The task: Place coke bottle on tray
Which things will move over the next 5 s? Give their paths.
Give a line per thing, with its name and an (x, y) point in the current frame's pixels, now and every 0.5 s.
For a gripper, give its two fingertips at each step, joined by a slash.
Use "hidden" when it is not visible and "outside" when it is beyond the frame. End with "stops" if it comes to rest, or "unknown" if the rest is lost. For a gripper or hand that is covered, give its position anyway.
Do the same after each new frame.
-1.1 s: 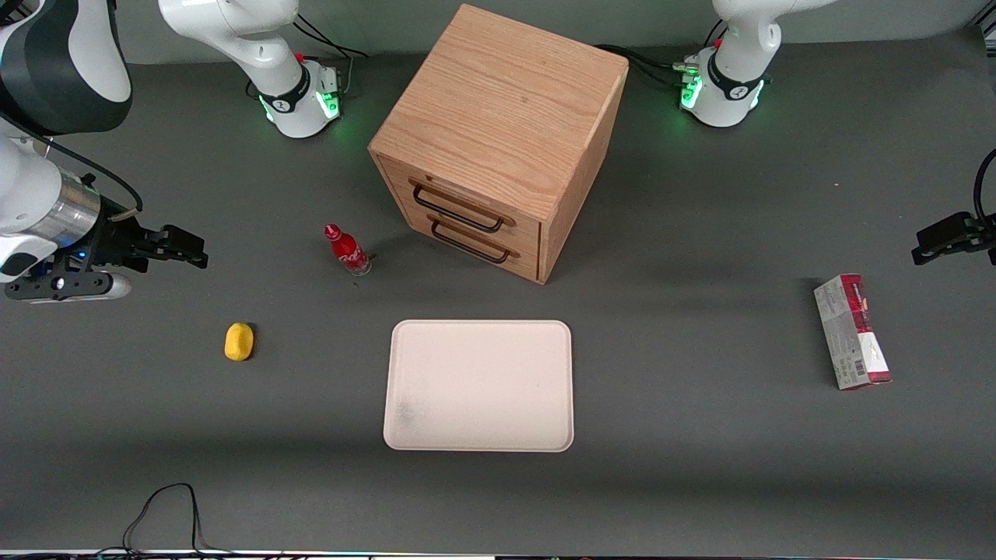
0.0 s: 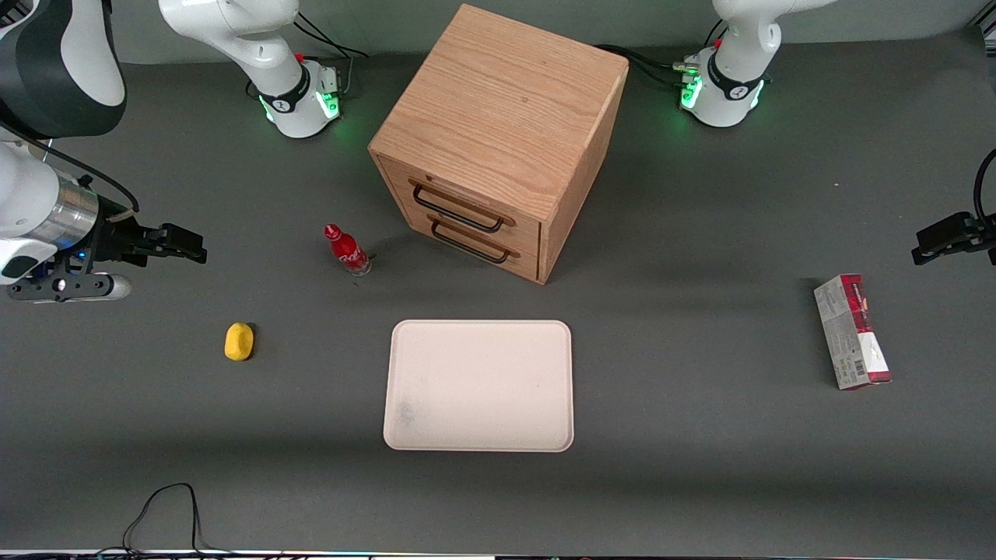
gripper: (149, 260)/(203, 258) (160, 256)/(214, 256) (244, 241)/(298, 244) (267, 219)/(321, 221) (264, 178)/(316, 179) (284, 200)/(332, 201) (303, 226)/(347, 228) (312, 236)/(354, 238) (313, 235)/(355, 236) (327, 237)/(346, 237) (329, 239)/(343, 239)

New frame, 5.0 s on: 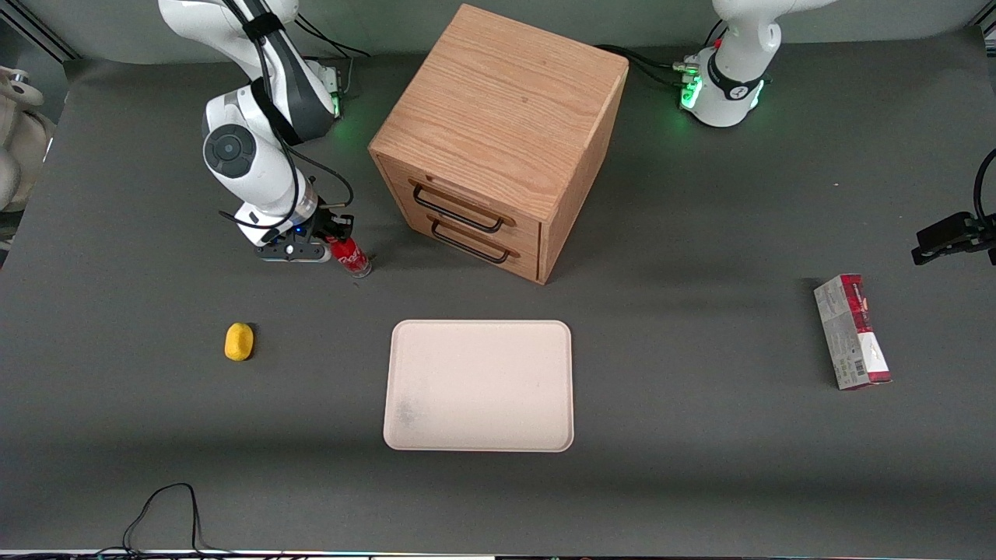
red coke bottle: (349, 255) (314, 254) (264, 237) (293, 309) (336, 361) (369, 397) (381, 401) (392, 406) stops
gripper: (329, 239)/(343, 239) (290, 237)/(306, 238) (222, 217)/(241, 219) (257, 296)/(275, 299) (336, 364)/(351, 370) (354, 387)/(367, 395) (372, 393)/(385, 402) (380, 393)/(394, 402) (362, 388)/(399, 413) (302, 369)/(345, 390) (220, 294)/(273, 302)

